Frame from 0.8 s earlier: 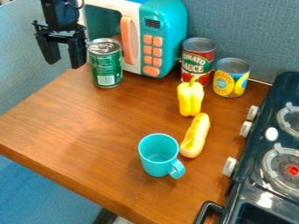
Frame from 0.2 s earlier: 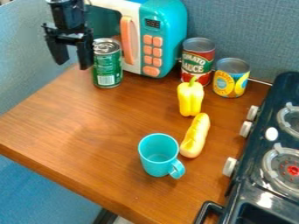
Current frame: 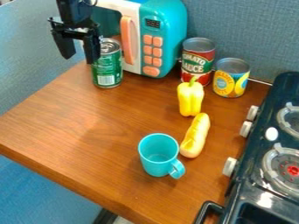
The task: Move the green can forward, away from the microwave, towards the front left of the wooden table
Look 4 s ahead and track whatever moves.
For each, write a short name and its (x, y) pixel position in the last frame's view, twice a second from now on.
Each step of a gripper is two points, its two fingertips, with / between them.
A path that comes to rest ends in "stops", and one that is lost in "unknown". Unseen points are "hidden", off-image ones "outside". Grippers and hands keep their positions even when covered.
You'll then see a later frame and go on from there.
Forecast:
green can: (106, 63) (106, 63) (106, 63) (106, 63) (103, 65) (99, 70) (91, 84) (85, 95) (85, 95)
black robot gripper: (69, 58)/(93, 62) (75, 43)/(98, 47) (79, 41)/(101, 45) (85, 45)/(108, 50) (81, 50)/(105, 55) (74, 56)/(99, 60) (52, 71)/(78, 76) (29, 83)/(57, 88) (21, 80)/(50, 85)

